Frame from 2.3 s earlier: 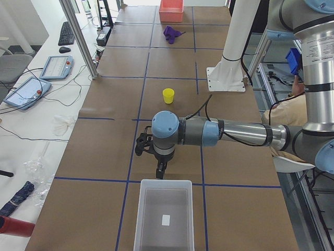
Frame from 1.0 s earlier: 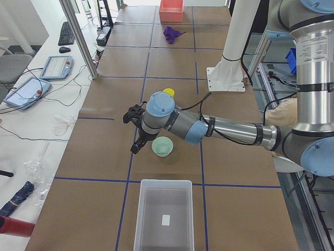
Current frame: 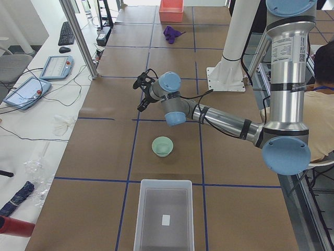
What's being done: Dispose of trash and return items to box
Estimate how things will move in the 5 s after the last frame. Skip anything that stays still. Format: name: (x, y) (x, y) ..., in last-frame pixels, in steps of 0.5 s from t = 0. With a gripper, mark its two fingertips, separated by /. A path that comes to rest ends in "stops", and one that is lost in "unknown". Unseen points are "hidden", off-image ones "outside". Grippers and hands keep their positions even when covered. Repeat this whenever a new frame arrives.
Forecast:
yellow cup: hidden hidden (168, 96) (167, 94) (166, 92) (165, 90) (150, 97) (142, 122) (147, 167) (156, 184) (167, 194)
robot's left gripper: (139, 108)/(149, 96) (155, 104)/(159, 92) (168, 97)/(167, 88) (169, 99)/(168, 92) (168, 102)/(167, 97) (165, 96)/(165, 95) (143, 92)/(144, 92) (128, 124)/(128, 124) (135, 174)/(136, 174) (151, 189)/(152, 188) (161, 198)/(161, 197)

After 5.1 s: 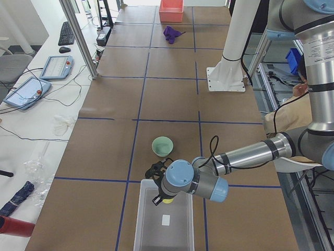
yellow cup: (168, 195) (175, 191) stops
purple cloth: (172, 35) (172, 35) (172, 35) (172, 35) (172, 35) (172, 35) (172, 35) (172, 35) (172, 35) (171, 33) (168, 28)
robot's left gripper: (162, 198)/(162, 197) (168, 194)/(169, 193) (170, 195)/(174, 192) (165, 193)/(173, 186) (150, 177)/(161, 164) (150, 177)/(159, 160) (149, 178)/(156, 161) (146, 176)/(154, 159) (145, 175)/(153, 158) stops
robot's right gripper: outside outside outside outside outside (171, 1)/outside (173, 11)/(171, 8) (171, 24)/(169, 20) (170, 31)/(168, 26) (170, 35)/(169, 32) (167, 30)/(167, 29)

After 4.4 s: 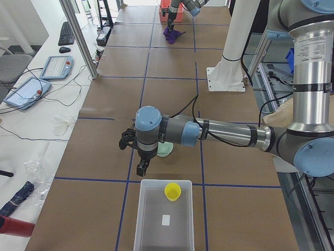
light green bowl: (162, 146) (162, 146) (162, 146) (162, 146) (162, 146) (162, 146) (162, 146) (162, 146) (164, 144) (166, 141) (167, 139)
purple cloth: (172, 35) (169, 29) (168, 24) (170, 19) (172, 13) stops
robot's left gripper: (143, 174)/(151, 157) (143, 174)/(151, 157) (142, 174)/(151, 157) (142, 173)/(150, 156) (138, 168)/(147, 152) (130, 144)/(140, 131) (128, 133)/(141, 123) (143, 146)/(153, 135) (153, 154)/(161, 143) (156, 155)/(162, 147) (162, 143)/(163, 142)
robot's right gripper: (170, 34)/(168, 31) (168, 32)/(168, 32) (164, 15)/(164, 14) outside outside (167, 2)/outside (167, 4)/(165, 0) stops

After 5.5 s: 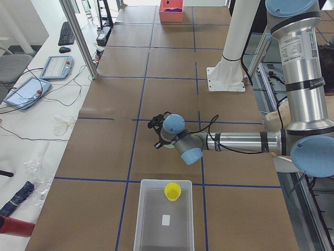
light green bowl: (169, 139) (169, 165) (169, 192) (167, 208) (163, 217) (161, 220) stops
robot's left gripper: (163, 143)/(163, 143) (152, 167)/(153, 167) (155, 199)/(155, 199) (156, 215)/(156, 215) (155, 217)/(156, 216) (144, 210)/(154, 201) (135, 179)/(146, 165) (152, 176)/(158, 158) (154, 180)/(159, 161) (153, 179)/(158, 161) (151, 177)/(156, 158)
robot's right gripper: (168, 5)/(166, 1) (168, 5)/(165, 1) (168, 5)/(165, 1) (168, 5)/(165, 1) (168, 5)/(165, 1) (168, 5)/(165, 1) (168, 5)/(166, 1) (172, 5)/(172, 0) (174, 5)/(174, 1) stops

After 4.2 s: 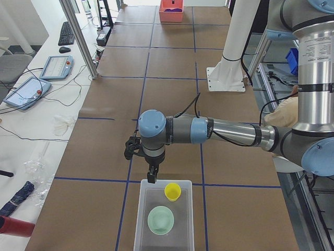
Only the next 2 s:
robot's left gripper: (154, 180)/(158, 161) (153, 179)/(158, 160) (150, 176)/(156, 157) (148, 174)/(154, 156) (147, 174)/(153, 155)

